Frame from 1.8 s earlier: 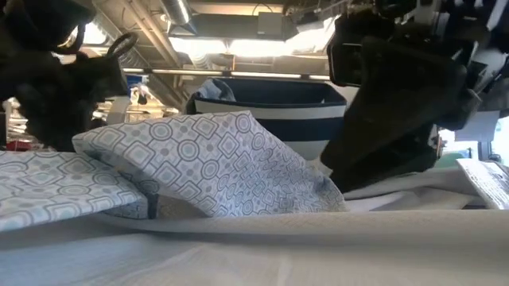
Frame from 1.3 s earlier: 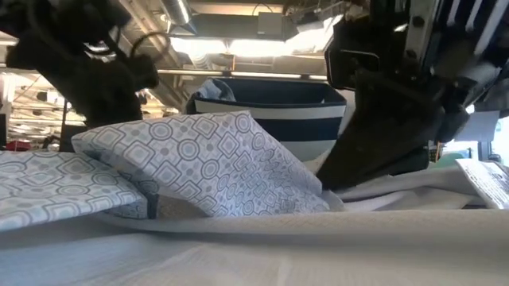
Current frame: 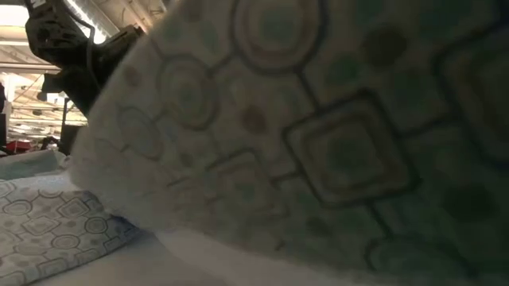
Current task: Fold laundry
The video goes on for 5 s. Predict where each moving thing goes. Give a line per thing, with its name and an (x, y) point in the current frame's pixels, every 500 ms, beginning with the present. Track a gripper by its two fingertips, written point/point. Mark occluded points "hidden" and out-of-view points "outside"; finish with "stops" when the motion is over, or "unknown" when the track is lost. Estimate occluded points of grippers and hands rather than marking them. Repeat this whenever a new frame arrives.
robot's left gripper: (166, 188)/(168, 188) (168, 187)/(170, 187) (168, 187)/(171, 187) (168, 186)/(171, 187) (169, 186)/(171, 187) (169, 186)/(171, 187) (169, 186)/(171, 186) (169, 186)/(171, 186) (169, 186)/(171, 186) (170, 184)/(172, 185) (181, 170)/(182, 169)
robot's right gripper: outside outside (418, 137)/(396, 133) (416, 185)/(393, 179) (429, 118)/(425, 119) outside (461, 152)/(435, 155) (425, 179)/(408, 183) outside outside outside

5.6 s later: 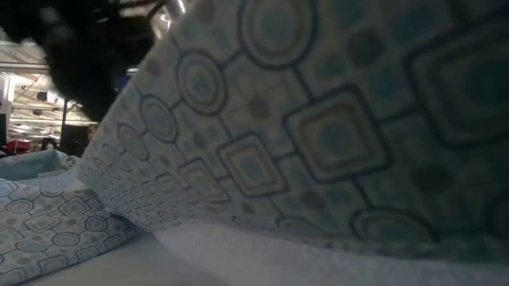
patterned light blue cloth: (282, 153) (260, 148) (274, 188) (278, 200) (278, 202) (278, 203) (278, 203) (278, 203) (277, 199) (267, 190) (254, 218)
robot's left gripper: (128, 149)/(123, 142) outside (123, 88)/(121, 81) (131, 142)/(134, 143) (111, 185)/(112, 186) (172, 130)/(173, 129) (184, 127)/(185, 126) (171, 132)/(173, 128) (71, 140)/(75, 134) (57, 172)/(53, 177) (108, 158)/(103, 162)
robot's right gripper: (469, 174)/(448, 174) outside (461, 121)/(442, 122) (380, 173)/(378, 173) (384, 176)/(385, 171) (403, 124)/(409, 132) (449, 156)/(462, 165) (341, 122)/(341, 135) (321, 162)/(314, 164) (367, 206)/(359, 204) (360, 188)/(356, 194)

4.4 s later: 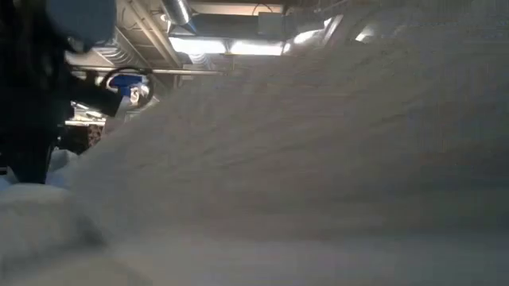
patterned light blue cloth: (270, 183) (254, 218) (254, 217) (251, 217) (238, 216) (203, 207) (203, 207) (203, 207) (203, 207) (197, 204) (167, 191)
robot's left gripper: (32, 188)/(29, 192) (104, 170)/(98, 174) (163, 48)/(165, 38) outside outside outside outside outside outside outside outside
robot's right gripper: (357, 201)/(349, 199) (360, 193)/(359, 200) (330, 142)/(321, 144) (321, 181)/(317, 178) (345, 199)/(338, 192) (299, 146)/(297, 147) (297, 160)/(294, 161) stops

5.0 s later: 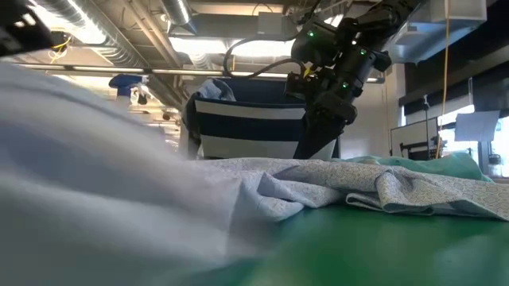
patterned light blue cloth: (167, 191) (163, 195) (163, 193) (164, 194) (173, 198) (198, 199) (212, 196) (224, 194) (236, 191) (244, 196) (252, 204)
robot's right gripper: (296, 161)/(294, 160) (296, 161)/(294, 160) (296, 161)/(293, 160) (296, 161)/(293, 160) (297, 161)/(293, 160) (307, 169)/(303, 164) (311, 164)/(304, 164) (294, 163)/(289, 166) (301, 187)/(299, 190) (349, 209)/(340, 206) (424, 232)/(413, 223)

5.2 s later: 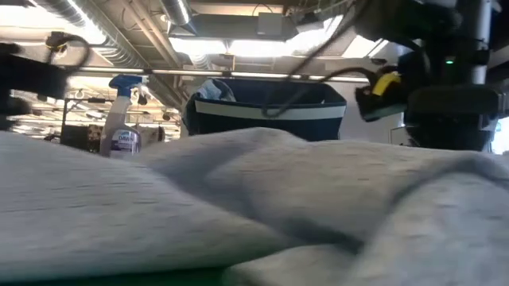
patterned light blue cloth: (254, 207) (245, 185) (243, 183) (243, 184) (243, 184) (242, 187) (240, 202) (242, 212) stops
robot's left gripper: outside (77, 193)/(76, 194) (94, 68)/(92, 65) outside outside outside outside outside outside outside outside
robot's right gripper: (457, 237)/(451, 223) outside (479, 160)/(475, 151) (417, 147)/(413, 144) (426, 153)/(416, 146) (421, 154)/(412, 146) (481, 215)/(464, 197) (462, 199)/(448, 185) (451, 196)/(440, 185) (451, 196)/(438, 185) (442, 193)/(431, 182)

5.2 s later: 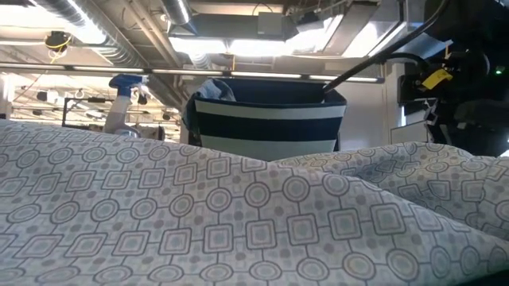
patterned light blue cloth: (243, 213) (246, 188) (266, 203) (266, 203) (266, 203) (266, 203) (266, 203) (267, 203) (274, 207) (279, 200) (316, 154)
robot's left gripper: outside outside outside outside (6, 13)/outside outside (195, 39)/outside (279, 260)/outside outside (309, 283)/(309, 284) (279, 80)/(279, 79)
robot's right gripper: (441, 192)/(430, 182) (448, 200)/(437, 188) (450, 202)/(437, 190) (488, 153)/(450, 152) outside outside outside outside outside outside outside

